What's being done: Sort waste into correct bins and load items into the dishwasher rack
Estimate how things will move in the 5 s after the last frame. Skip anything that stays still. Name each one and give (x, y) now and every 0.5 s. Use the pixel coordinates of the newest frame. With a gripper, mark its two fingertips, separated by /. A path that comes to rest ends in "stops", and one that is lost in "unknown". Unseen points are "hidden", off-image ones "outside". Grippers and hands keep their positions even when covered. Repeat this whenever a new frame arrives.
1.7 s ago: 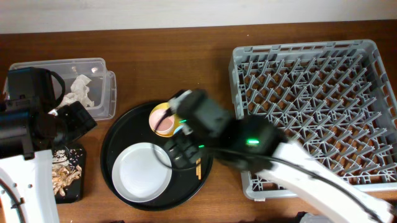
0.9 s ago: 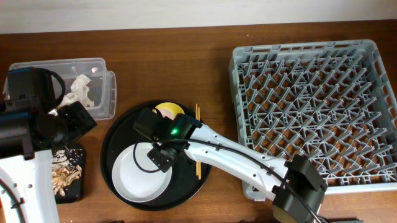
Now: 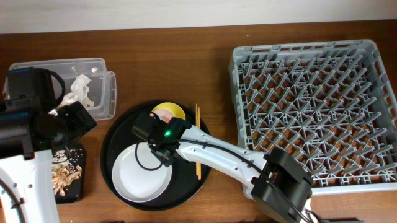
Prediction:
wooden chopstick: (199, 143) (199, 143) (196, 143) (193, 142) (190, 142) (188, 141) stops
wooden chopstick: (197, 139) (197, 139) (192, 139) (187, 138) (184, 137) stops
robot's right gripper: (166, 154)/(181, 140) (172, 148)/(177, 143) (176, 146)/(176, 146) (200, 118)/(200, 118) (268, 75)/(268, 75) (300, 75)/(300, 75) (303, 80)/(303, 80) (306, 87)/(305, 87) (306, 87)/(306, 87) (300, 85)/(300, 85) (302, 90)/(303, 95)

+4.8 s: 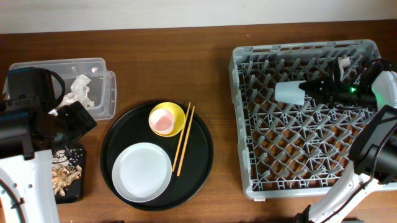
blue cup: (290, 93) (295, 92) (299, 94) (302, 98) (305, 100) (304, 100) (304, 99) stops
robot's right gripper: (299, 87)/(299, 87) (323, 96)/(323, 102) (325, 91)/(326, 91) (269, 93)/(269, 93) (310, 90)/(310, 90) (309, 92)/(309, 93) (309, 93)/(310, 94) (222, 96)/(242, 91) (194, 126)/(207, 126) (197, 135)/(207, 135) (159, 117)/(176, 113)

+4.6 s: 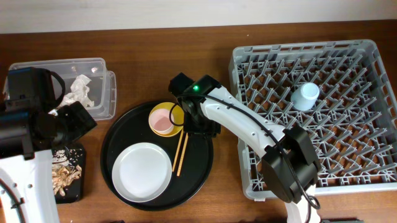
pink cup: (162, 121) (162, 121) hidden hidden hidden hidden (223, 89) (241, 101) (280, 97) (290, 117) (291, 122)
robot's right gripper: (197, 135)/(207, 135) (146, 116)/(168, 108) (142, 128)/(158, 119) (146, 134)/(158, 127) (152, 123)/(152, 123) (189, 89)/(190, 89) (210, 83)/(210, 83) (228, 100)/(229, 100) (268, 91)/(268, 91) (290, 112)/(290, 112) (302, 115)/(302, 115)

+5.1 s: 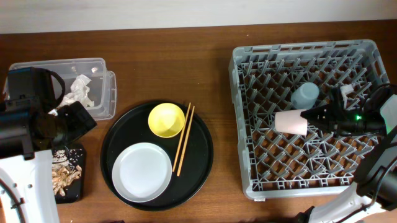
pink cup: (291, 122) (305, 125) (305, 125) (304, 125) (306, 121) (307, 116) (312, 119) (324, 128) (325, 129) (323, 128) (327, 125)
robot's right gripper: (302, 115)/(302, 115) (316, 118)/(316, 118) (308, 118)/(308, 118) (318, 119)/(318, 119) (335, 131)/(335, 131) (347, 118)/(351, 123) (297, 103)/(297, 103) (308, 123)/(308, 123) (311, 122)/(322, 127) (309, 119)/(325, 127) (317, 118)/(318, 119)

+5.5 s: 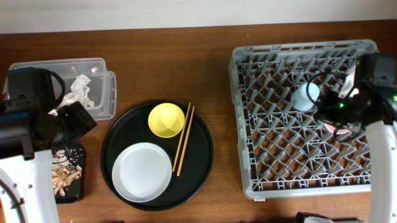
pink cup: (336, 121) (292, 116) (293, 119) (303, 125) (310, 133) (314, 139) stops
robot's right gripper: (321, 114)/(321, 114) (295, 112)/(295, 112) (302, 113)/(302, 113) (311, 120)/(312, 123) (335, 133)/(336, 137) (336, 122)/(341, 127) (252, 118)/(262, 119) (191, 134)/(202, 135) (181, 139)/(192, 140) (184, 144)/(194, 145) (185, 146)/(196, 147)

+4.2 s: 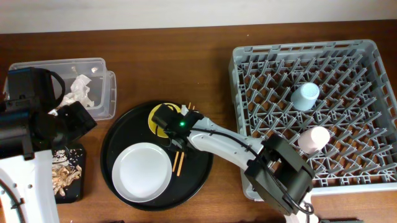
wooden chopstick: (186, 141) (189, 141) (192, 142) (221, 108) (255, 84) hidden hidden hidden hidden hidden hidden
wooden chopstick: (182, 137) (182, 137) (182, 137) (182, 137) (182, 137) (182, 137) (182, 137) (182, 137) (185, 137) (231, 102) (249, 101)
robot's right gripper: (180, 144)/(190, 145) (184, 144)/(194, 145) (190, 147)/(194, 147) (222, 112)/(223, 112) (254, 91)/(256, 90) (230, 105)/(251, 103) (188, 124)/(210, 124) (174, 145)/(191, 145) (181, 144)/(186, 144) (225, 106)/(226, 106) (258, 100)/(260, 100)

